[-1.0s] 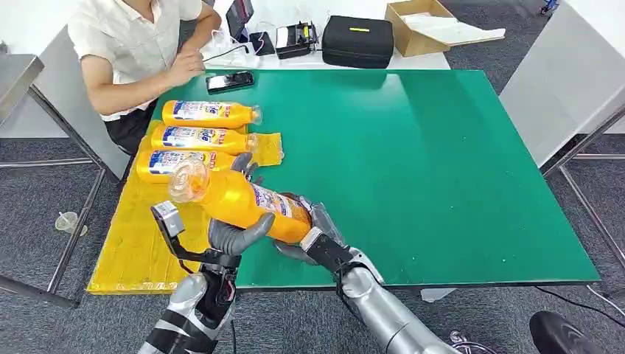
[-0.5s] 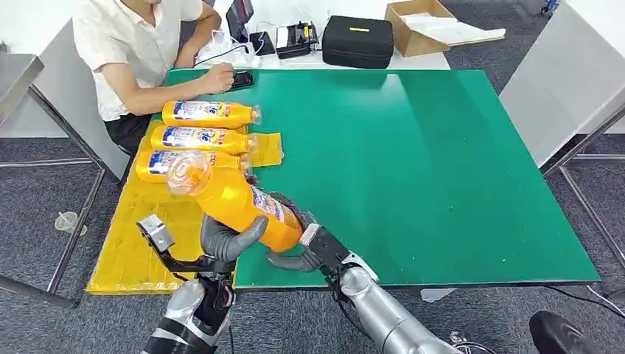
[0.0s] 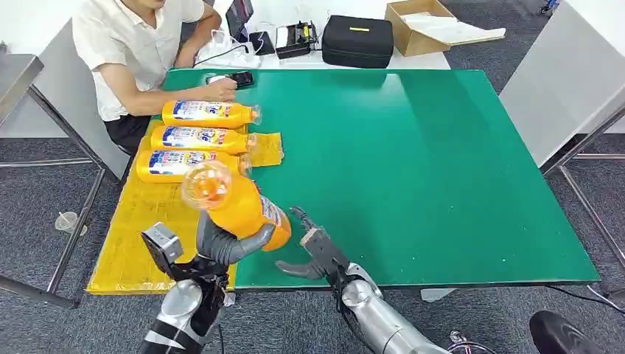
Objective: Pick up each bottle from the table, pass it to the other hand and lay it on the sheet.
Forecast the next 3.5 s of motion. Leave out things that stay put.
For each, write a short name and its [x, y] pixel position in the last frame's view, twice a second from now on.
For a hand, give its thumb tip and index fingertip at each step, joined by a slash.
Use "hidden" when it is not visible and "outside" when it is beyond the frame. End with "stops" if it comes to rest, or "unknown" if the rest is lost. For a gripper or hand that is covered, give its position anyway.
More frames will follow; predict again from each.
orange detergent bottle: [237, 206] [193, 242] [183, 246] [189, 232] stops
left robot hand: [271, 227]/[239, 189] [203, 265]/[214, 219] [192, 270]/[204, 227] [208, 252]/[210, 201] [218, 253]/[219, 197] [229, 254]/[227, 192] [240, 249]/[231, 187] [251, 215]/[215, 177]
right robot hand: [277, 264]/[293, 208] [374, 238]/[420, 201] [389, 230]/[437, 194] [386, 226]/[435, 192] [388, 228]/[437, 194] [390, 230]/[439, 197] [383, 232]/[432, 196] [339, 232]/[388, 181]
human hand on the left: [229, 80]/[236, 85] [231, 81]/[238, 86] [232, 82]/[239, 87] [233, 85]/[240, 90] [232, 84]/[239, 88] [230, 82]/[237, 86] [225, 71]/[232, 76] [210, 22]/[217, 30]
human hand on the right: [182, 61]/[175, 68] [182, 61]/[175, 68] [182, 61]/[175, 68] [184, 64]/[177, 72] [183, 63]/[176, 71] [183, 61]/[176, 70] [186, 54]/[182, 63] [205, 20]/[211, 28]

